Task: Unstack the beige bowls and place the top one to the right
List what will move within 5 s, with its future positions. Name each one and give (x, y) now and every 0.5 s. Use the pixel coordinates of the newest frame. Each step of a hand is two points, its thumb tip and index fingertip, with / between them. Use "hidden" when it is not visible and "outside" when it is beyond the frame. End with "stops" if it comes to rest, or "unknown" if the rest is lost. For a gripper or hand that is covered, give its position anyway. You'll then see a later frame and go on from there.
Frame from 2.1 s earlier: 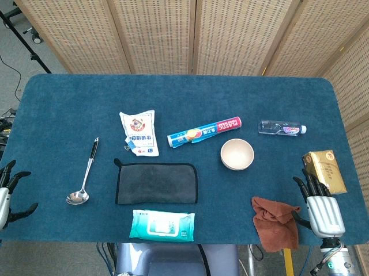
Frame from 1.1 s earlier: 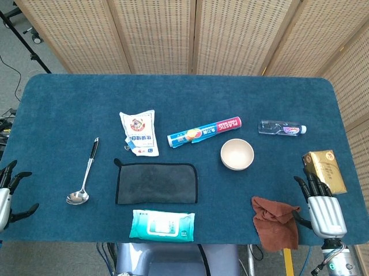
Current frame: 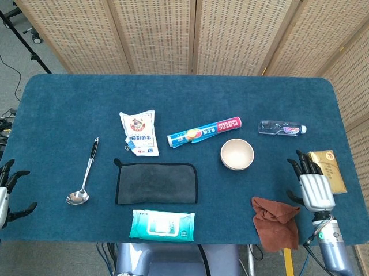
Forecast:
right robot hand: (287, 191)/(288, 160) (271, 179)/(268, 155) (258, 174)/(254, 152) (252, 172)/(248, 153) (249, 172)/(246, 156) (249, 172)/(246, 159) (249, 170)/(247, 158) (250, 169)/(248, 159) (249, 168)/(248, 160) (249, 169)/(248, 162) (249, 170)/(249, 164)

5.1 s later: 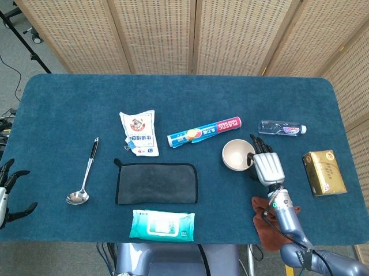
beige bowl: (239, 155) (246, 152) (246, 151) (250, 145) (259, 140) (270, 140) (289, 147) (290, 159) (288, 166) stops
right robot hand: (249, 170)/(249, 165) (250, 170)/(250, 167) (250, 168)/(250, 164) (251, 162)/(253, 159) (260, 159)/(261, 155) (273, 159)/(274, 155) (290, 166)/(291, 162) (293, 177)/(294, 173) (292, 182)/(293, 177) (294, 179)/(294, 164) (298, 177)/(295, 155)

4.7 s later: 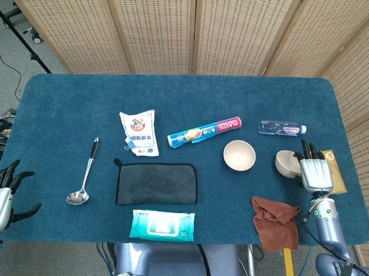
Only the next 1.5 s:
right robot hand: (296, 177)/(294, 155) (299, 178)/(297, 155) (304, 180)/(301, 156) (304, 191)/(301, 167)

